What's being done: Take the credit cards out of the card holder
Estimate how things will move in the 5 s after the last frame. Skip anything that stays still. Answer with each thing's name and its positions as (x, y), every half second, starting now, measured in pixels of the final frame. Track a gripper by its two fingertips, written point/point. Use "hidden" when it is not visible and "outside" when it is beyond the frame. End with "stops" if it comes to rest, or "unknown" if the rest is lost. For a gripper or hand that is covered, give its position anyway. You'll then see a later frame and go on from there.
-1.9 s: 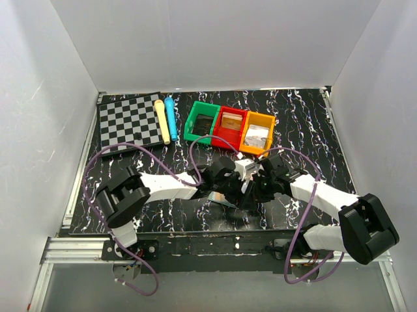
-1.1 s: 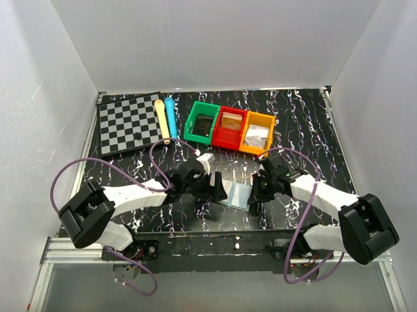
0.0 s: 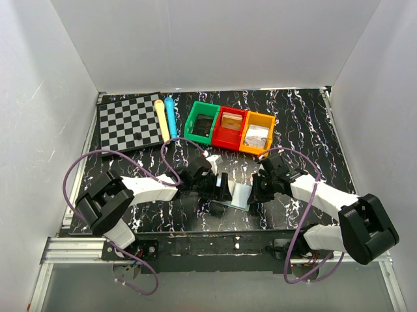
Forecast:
robot's left gripper: (217, 196)/(232, 199) (226, 197)/(240, 201) (243, 198)/(256, 205) (219, 172)/(232, 175) (209, 187)/(221, 187) (203, 190)/(215, 190) (204, 190)/(215, 190) (205, 191)/(216, 191) (214, 193)/(216, 193) (209, 198)/(210, 198) (209, 197)/(210, 197)
robot's right gripper: (249, 202)/(249, 202) (249, 202)/(249, 202) (250, 202)/(252, 202) (249, 197)/(253, 198) (236, 190)/(240, 191) (227, 188)/(232, 189) (221, 194)/(226, 194) (223, 189)/(228, 189) (227, 192)/(230, 193) (220, 191)/(225, 192) (220, 192)/(225, 194)

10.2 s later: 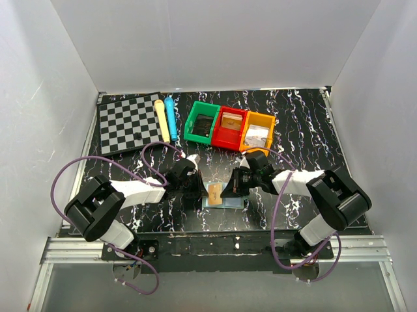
gold credit card: (215, 194) (216, 194) (216, 193) (218, 193) (219, 193) (220, 193) (222, 192) (224, 192) (225, 191) (229, 190) (233, 186)
robot's right gripper: (221, 195)/(221, 195) (222, 194)/(222, 194) (220, 193)/(222, 194) (218, 192)/(221, 193) (217, 193)/(220, 194) (218, 193)/(221, 195) (220, 193)/(222, 194) (223, 192)/(225, 193) (226, 192)/(226, 192) (230, 192)/(230, 192) (239, 192)/(239, 192)

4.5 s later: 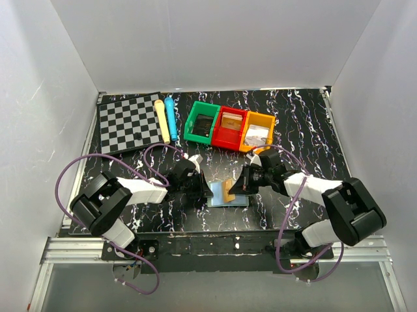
gold credit card: (229, 190) (233, 186) (236, 181) (233, 193) (230, 201) (230, 200) (228, 198) (227, 197) (227, 197) (229, 188) (233, 161)
robot's left gripper: (211, 194)/(212, 194) (205, 195)/(211, 195) (212, 173)/(221, 176) (221, 186)/(222, 193) (221, 196)/(221, 199) (221, 197)/(221, 198) (219, 195)/(219, 196) (218, 196)/(218, 197) (218, 195)/(218, 196) (217, 192)/(218, 196) (188, 169)/(194, 171)
robot's right gripper: (229, 192)/(229, 192) (238, 193)/(238, 193) (239, 184)/(239, 184) (233, 202)/(233, 202) (232, 202)/(232, 202) (230, 199)/(231, 198) (227, 190)/(228, 189) (229, 187)/(230, 186) (230, 190)/(231, 189) (231, 188)/(231, 188) (241, 143)/(241, 143)

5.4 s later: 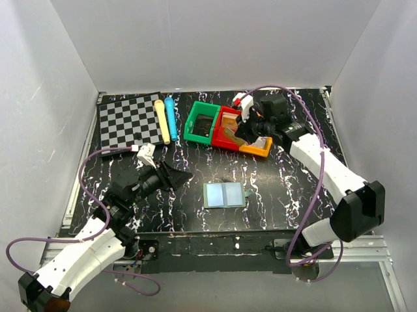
gold credit card: (235, 136) (230, 127) (231, 124) (231, 124) (231, 125) (231, 125) stops
robot's left gripper: (185, 172)/(191, 173) (182, 174)/(190, 175) (182, 175)/(190, 176) (182, 176)/(190, 176) (182, 177)/(190, 177) (182, 177)/(190, 177) (182, 177)/(190, 178) (181, 178)/(190, 178) (182, 177)/(191, 177) (188, 182)/(196, 181) (202, 194)/(211, 193)
robot's right gripper: (235, 134)/(235, 134) (230, 126)/(230, 126) (231, 125)/(231, 125) (230, 125)/(230, 125) (230, 125)/(230, 125) (230, 126)/(230, 126) (232, 123)/(232, 123) (234, 115)/(234, 114) (233, 102)/(241, 96) (235, 162)/(254, 157) (242, 190)/(258, 189)

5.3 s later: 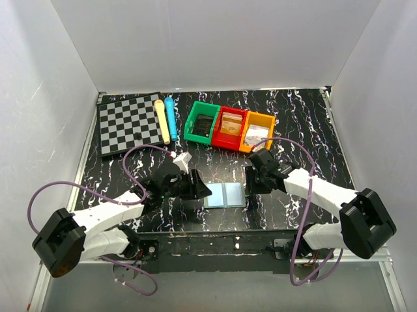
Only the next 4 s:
pale green card holder: (225, 195) (224, 195) (223, 194) (221, 193) (220, 192) stops
robot's left gripper: (203, 193)/(211, 192) (204, 193)/(212, 192) (205, 193)/(213, 193) (212, 191)/(219, 190) (220, 192)/(227, 191) (223, 189)/(230, 189) (221, 192)/(228, 192) (219, 190)/(226, 190) (212, 187)/(220, 187)
robot's right gripper: (247, 193)/(255, 192) (250, 194)/(253, 194) (248, 194)/(248, 194) (241, 192)/(241, 192) (238, 189)/(238, 189) stops

